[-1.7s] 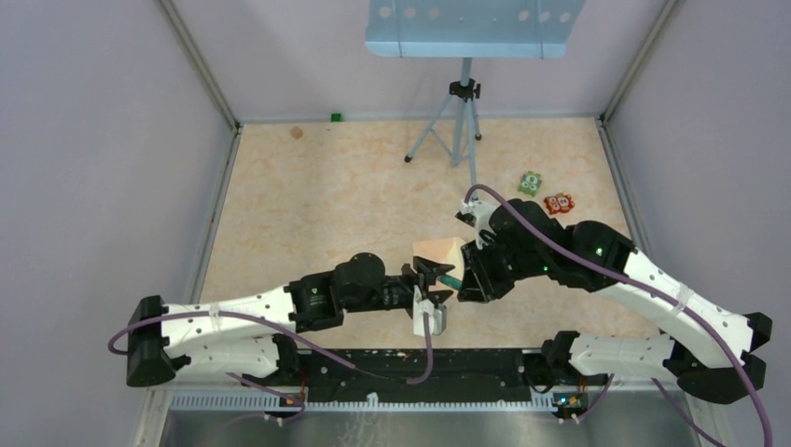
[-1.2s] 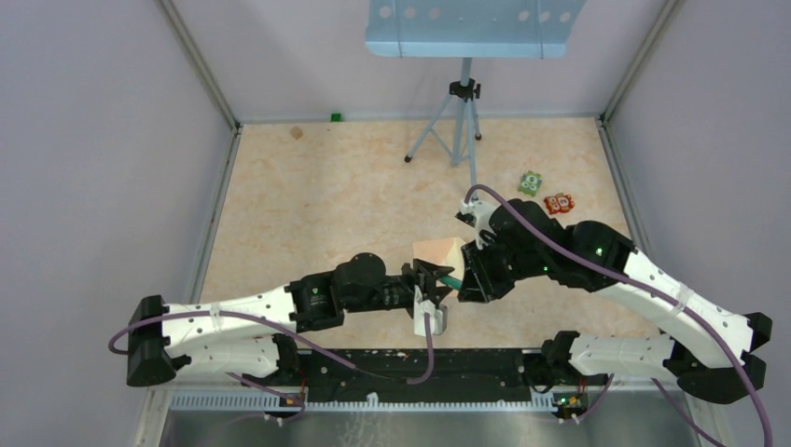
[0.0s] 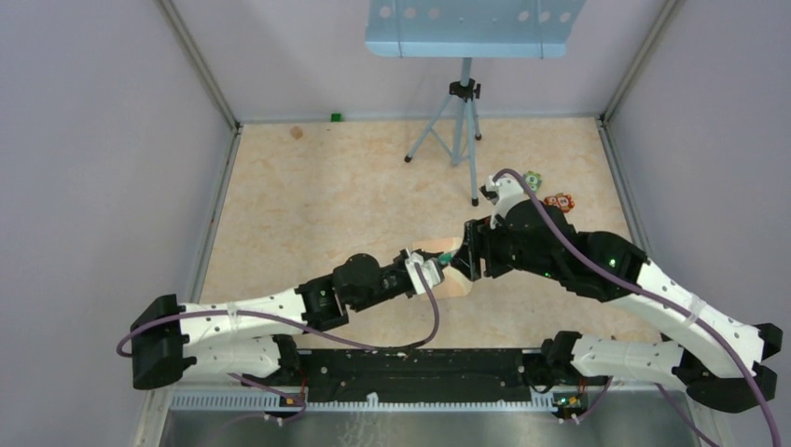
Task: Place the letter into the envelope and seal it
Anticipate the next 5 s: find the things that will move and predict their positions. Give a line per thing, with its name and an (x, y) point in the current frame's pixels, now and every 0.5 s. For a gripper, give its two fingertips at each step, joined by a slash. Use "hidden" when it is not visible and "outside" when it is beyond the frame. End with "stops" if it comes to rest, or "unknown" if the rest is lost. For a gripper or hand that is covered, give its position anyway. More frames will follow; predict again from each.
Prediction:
robot's left gripper: (444, 255)/(447, 263) (446, 251)/(449, 259) (444, 251)/(448, 259) (425, 238)/(447, 272) (401, 232)/(418, 238) (425, 246)/(425, 246) (427, 258)/(427, 258) stops
robot's right gripper: (452, 260)/(474, 251) (439, 252)/(454, 245) (435, 252)/(444, 248) (447, 245)/(453, 243) (455, 240)/(461, 239) (443, 247)/(449, 246) (438, 251)/(444, 250) stops

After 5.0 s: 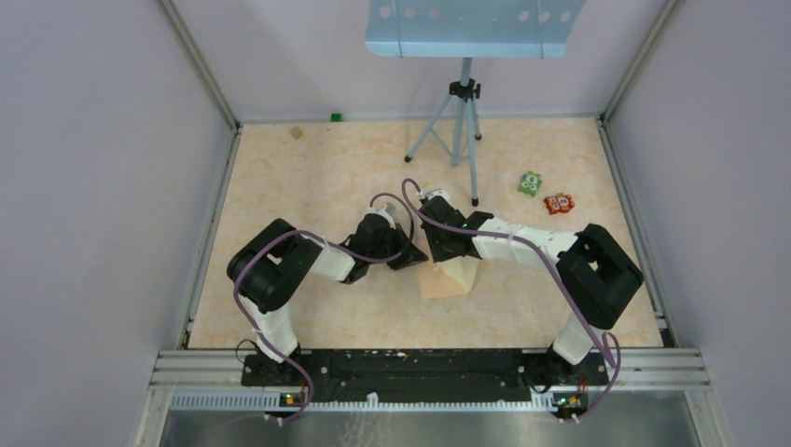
robot's right gripper: (435, 255)/(441, 253) (433, 258)/(438, 256) (429, 262)/(434, 260) (426, 264)/(432, 262) (425, 267)/(430, 265) (423, 270)/(429, 268) (426, 266)/(432, 265) (432, 259)/(438, 258) (436, 254)/(442, 253) (437, 250)/(443, 248) (440, 245)/(446, 244)

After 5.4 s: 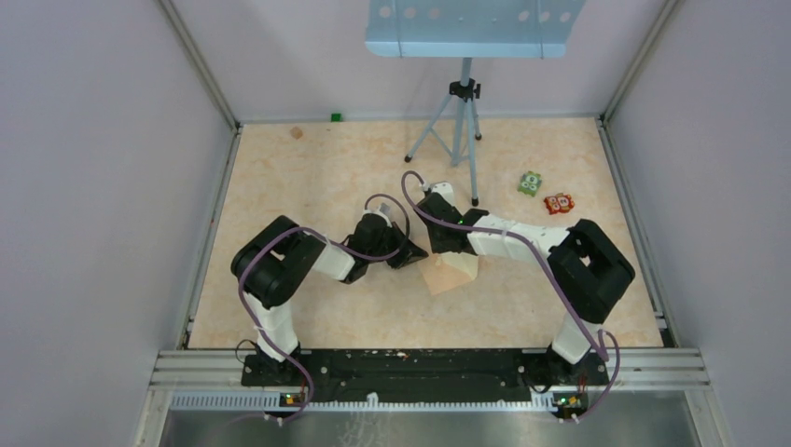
robot's right gripper: (439, 243)/(444, 242) (436, 245)/(442, 244) (434, 250)/(439, 249) (433, 257)/(439, 256) (435, 262)/(441, 260) (441, 267)/(447, 265) (449, 270)/(455, 268) (447, 267)/(453, 266) (440, 262)/(445, 261) (432, 257)/(438, 255) (435, 248)/(440, 247)

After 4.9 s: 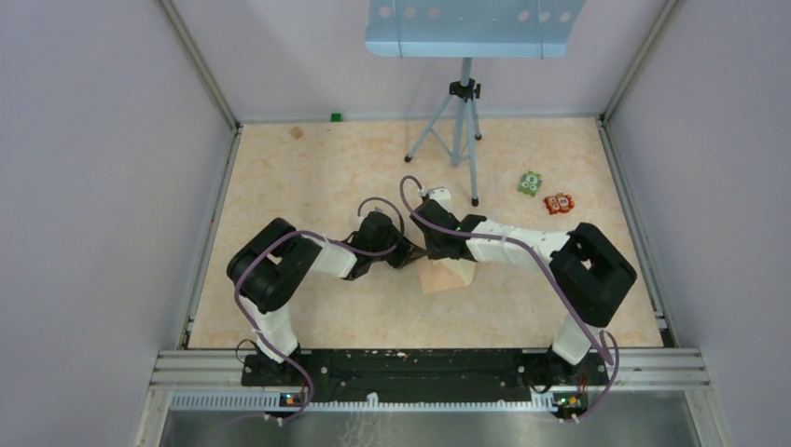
green and white glue stick: hidden hidden hidden hidden (468, 223) (463, 231) (456, 237) (451, 237) (449, 237) (443, 239) (421, 233)
robot's left gripper: (423, 252)/(423, 252) (423, 252)/(423, 252) (423, 249)/(423, 249) (415, 240)/(419, 237) (406, 201)/(427, 206) (442, 223)/(455, 257) (452, 225)/(460, 255) (458, 232)/(463, 251) (459, 234)/(461, 243) (454, 239)/(456, 245) (422, 235)/(427, 237)
robot's right gripper: (434, 249)/(440, 248) (437, 245)/(442, 243) (443, 236)/(449, 235) (457, 221)/(463, 220) (468, 215)/(475, 214) (462, 224)/(468, 223) (457, 232)/(463, 231) (451, 230)/(457, 229) (449, 230)/(454, 229) (440, 230)/(456, 228) (455, 219)/(479, 218)

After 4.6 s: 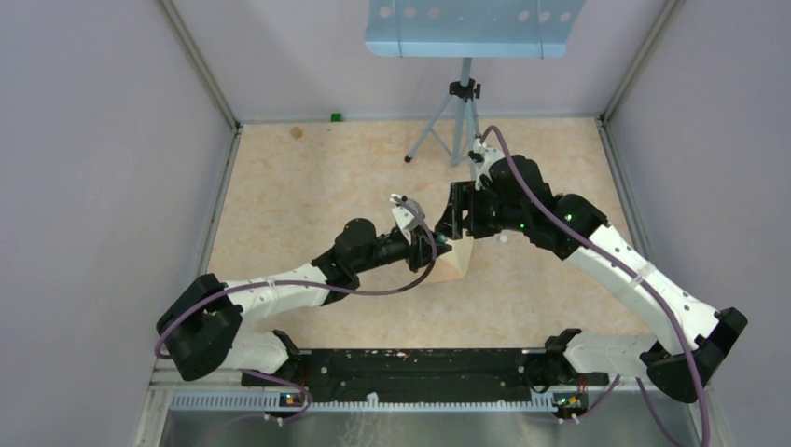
green and white glue stick: (441, 240) (414, 231) (410, 225) (413, 223) stops
robot's left gripper: (448, 240)/(451, 245) (409, 239)/(415, 240) (409, 242)/(414, 242) (417, 241)/(422, 242) stops
robot's right gripper: (437, 228)/(460, 224) (470, 224)/(484, 224) (489, 238)/(490, 238) (485, 237)/(486, 238) (479, 239)/(479, 239) (465, 242)/(466, 242) (453, 248)/(453, 248) (447, 252)/(447, 252) (439, 250)/(440, 250) (433, 249)/(434, 249) (433, 247)/(433, 247)

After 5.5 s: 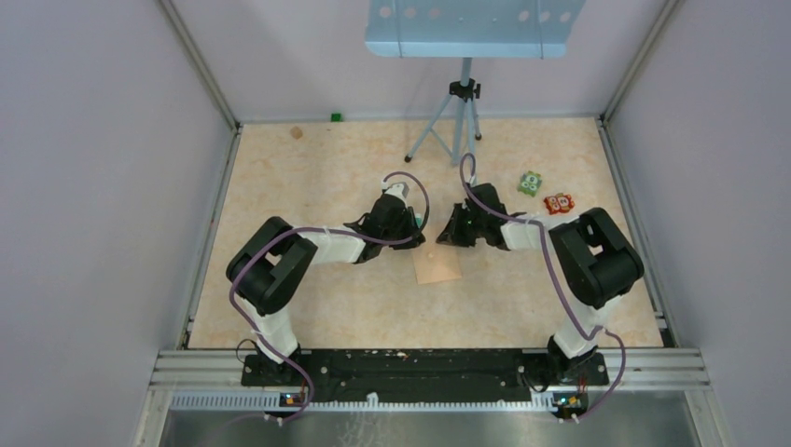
robot's right gripper: (438, 240)/(439, 240) (439, 235)/(439, 235) (435, 237)/(436, 237) (433, 245)/(433, 245) (430, 250)/(431, 250) (428, 254)/(429, 254) (427, 258)/(428, 258) (430, 262)/(431, 262) (436, 271)/(436, 271) (440, 274)/(441, 274) (439, 247)/(439, 247)

